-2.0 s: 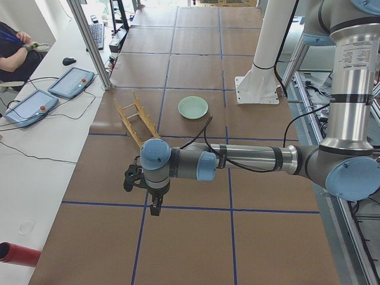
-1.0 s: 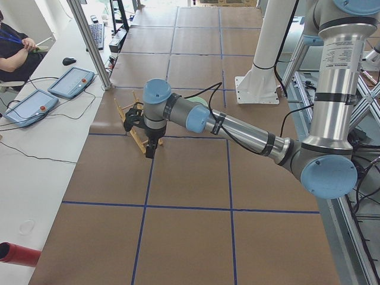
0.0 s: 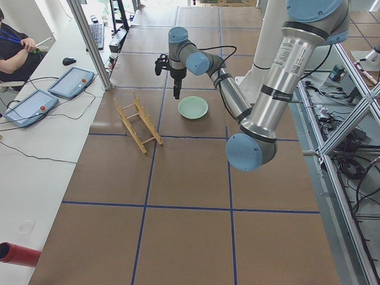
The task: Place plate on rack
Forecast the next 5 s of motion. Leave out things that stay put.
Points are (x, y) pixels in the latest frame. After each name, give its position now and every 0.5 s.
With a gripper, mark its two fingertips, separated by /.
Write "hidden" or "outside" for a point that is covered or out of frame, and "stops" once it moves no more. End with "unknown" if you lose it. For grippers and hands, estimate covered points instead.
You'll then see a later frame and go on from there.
light green plate: (193, 107) (193, 107) (193, 107) (193, 107) (194, 107) (195, 106) (196, 105) (188, 97) (170, 86) (156, 80) (145, 78)
robot's left gripper: (177, 100)/(179, 87) (188, 89)/(188, 79) (191, 95)/(190, 85) (196, 101)/(195, 92) (196, 104)/(195, 95) (196, 101)/(195, 99) (196, 97)/(195, 96) (188, 86)/(188, 86) (168, 74)/(168, 73) (157, 57)/(157, 57) (147, 46)/(147, 45)

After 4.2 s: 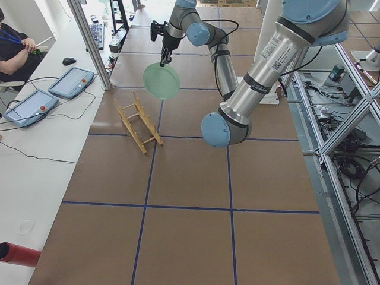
light green plate: (161, 81) (151, 79) (141, 77) (131, 75) (126, 80) (122, 84) (120, 88) (123, 93) (125, 96) stops
robot's left gripper: (162, 67)/(162, 67) (153, 51)/(153, 51) (144, 45)/(144, 44) (132, 57)/(132, 57) (120, 65)/(120, 64) (118, 68)/(118, 67) (122, 72)/(122, 71) (124, 76)/(124, 76) (127, 82)/(127, 81) (127, 88)/(126, 82) (127, 95)/(126, 78)

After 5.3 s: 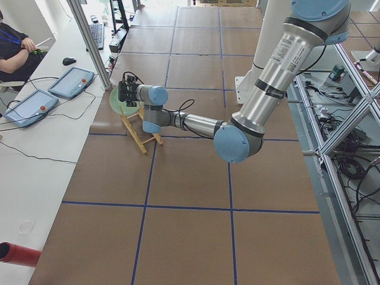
robot's left gripper: (125, 100)/(126, 83) (121, 111)/(126, 93) (117, 128)/(127, 114) (121, 157)/(132, 143) (122, 184)/(134, 168) (146, 219)/(155, 197) (166, 224)/(171, 202) (164, 214)/(167, 191) stops

